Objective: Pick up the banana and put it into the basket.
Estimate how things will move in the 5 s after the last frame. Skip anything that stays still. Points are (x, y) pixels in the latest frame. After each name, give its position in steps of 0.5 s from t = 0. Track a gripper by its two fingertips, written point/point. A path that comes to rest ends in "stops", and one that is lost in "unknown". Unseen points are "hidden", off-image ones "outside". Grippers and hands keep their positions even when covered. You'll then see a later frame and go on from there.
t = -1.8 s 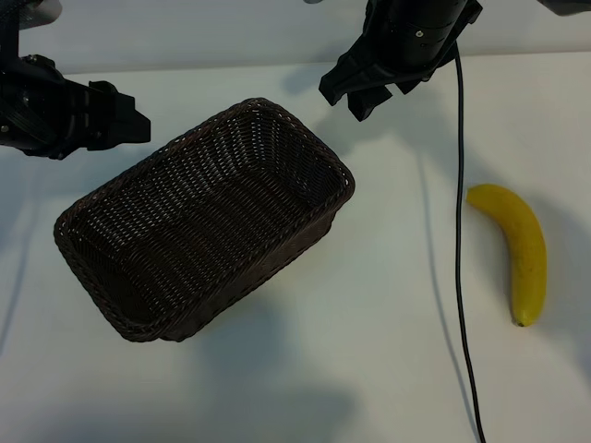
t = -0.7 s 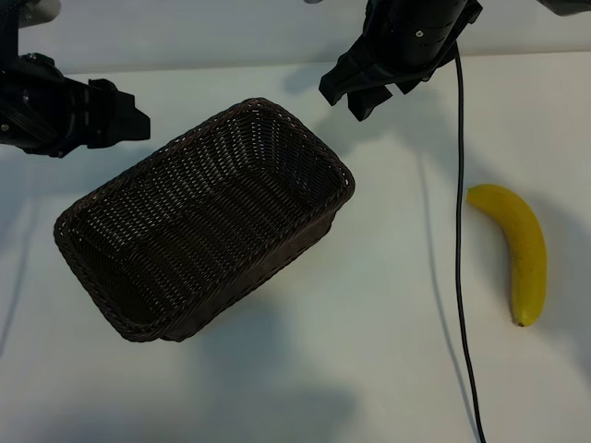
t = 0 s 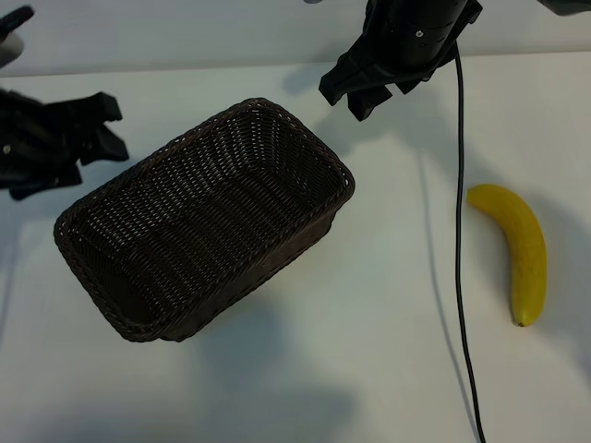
dark brown wicker basket: (205, 220) (205, 220) (205, 220) (205, 220) (204, 220) (211, 219) (224, 216) (236, 214) (239, 219) (240, 225) (237, 213)
robot's left gripper: (81, 170)/(124, 148) (45, 236)/(90, 208) (52, 289)/(94, 260) (70, 282)/(109, 254) (80, 290)/(117, 264) (95, 278)/(105, 271) (93, 273)/(102, 266) (102, 250)/(113, 245) (119, 202)/(130, 198) (125, 220)/(136, 217) (129, 203)/(139, 201)

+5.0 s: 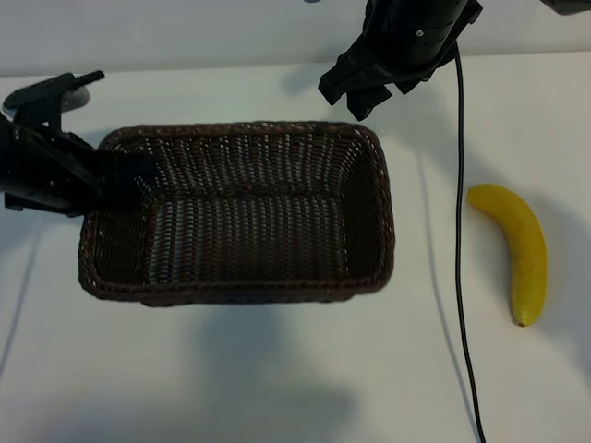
dark brown wicker basket: (237, 213) (216, 197) (226, 193) (231, 189) (230, 186) (233, 190) (238, 196) stops
robot's left gripper: (129, 203)/(139, 201) (109, 185)/(119, 182) (126, 176)/(135, 173) (132, 183)/(141, 180) (130, 177)/(139, 174) (134, 183)/(143, 180) (138, 189)/(147, 186) (126, 195)/(165, 182) (112, 183)/(152, 172) (72, 168)/(115, 159) (67, 162)/(110, 154)

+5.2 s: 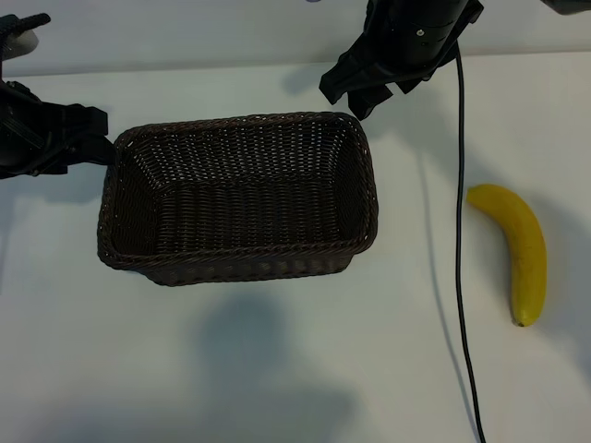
yellow banana: (519, 246) (519, 246) (519, 246) (519, 246) (519, 246) (519, 246) (519, 246) (518, 247) (517, 248) (515, 248) (518, 231)
robot's right gripper: (361, 110)/(399, 88) (376, 103)/(411, 81) (423, 59)/(470, 28) (515, 93)/(566, 68) (543, 176)/outside (521, 214)/(566, 199) (506, 230)/(549, 217) (495, 242)/(536, 231) (501, 243)/(529, 235) (502, 244)/(530, 236) (504, 188)/(535, 180)

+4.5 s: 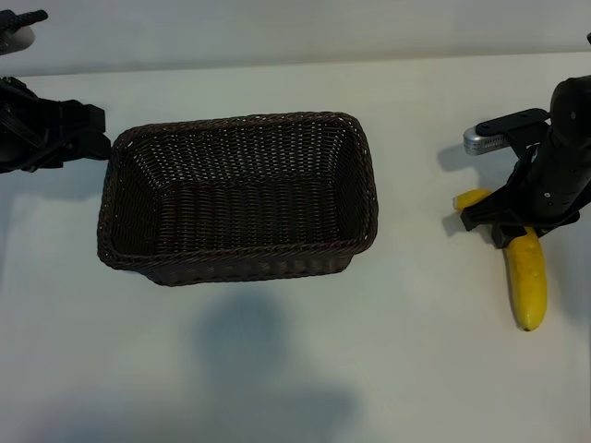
yellow banana: (515, 249) (518, 231) (521, 213) (523, 195) (503, 156) (470, 155) (425, 163) (378, 165) (336, 169) (312, 178) (291, 175)
robot's right gripper: (501, 244)/(530, 236) (504, 190)/(534, 182) (509, 179)/(540, 171) (504, 192)/(524, 173) (483, 155)/(507, 139) (451, 150)/(474, 133) (406, 159)/(429, 141) (361, 150)/(384, 131) (311, 165)/(332, 144) (292, 187)/(302, 159) (269, 177)/(279, 148)

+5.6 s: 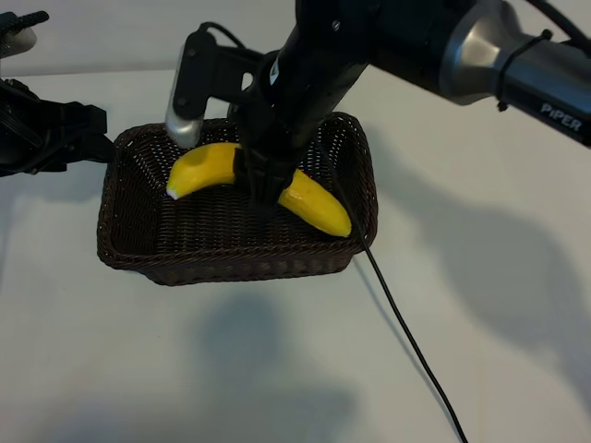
yellow banana: (259, 183) (252, 193) (245, 203) (240, 212) (240, 218) (240, 223) (241, 220) (245, 232) stops
robot's right gripper: (243, 187)/(249, 156) (228, 209)/(231, 178) (224, 220)/(227, 190) (222, 220)/(225, 189) (222, 224)/(225, 194) (225, 233)/(229, 205) (225, 228)/(231, 199) (229, 235)/(238, 194) (232, 202)/(242, 160) (237, 168)/(253, 127) (263, 125)/(292, 90)

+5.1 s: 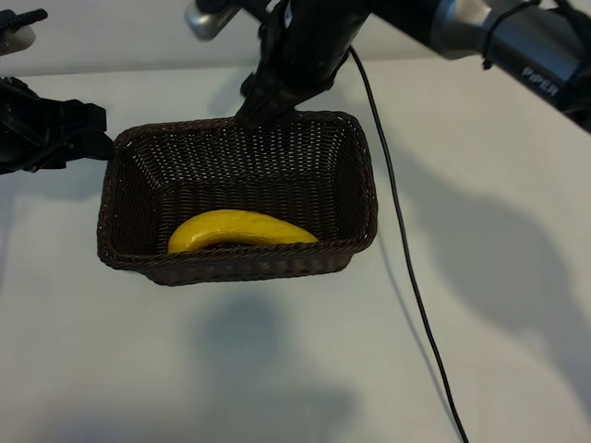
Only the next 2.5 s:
robot's right gripper: (267, 117)/(298, 84) (328, 109)/(365, 82) (338, 109)/(377, 85) (358, 87)/(400, 66) (362, 83)/(402, 63) (362, 83)/(402, 63)

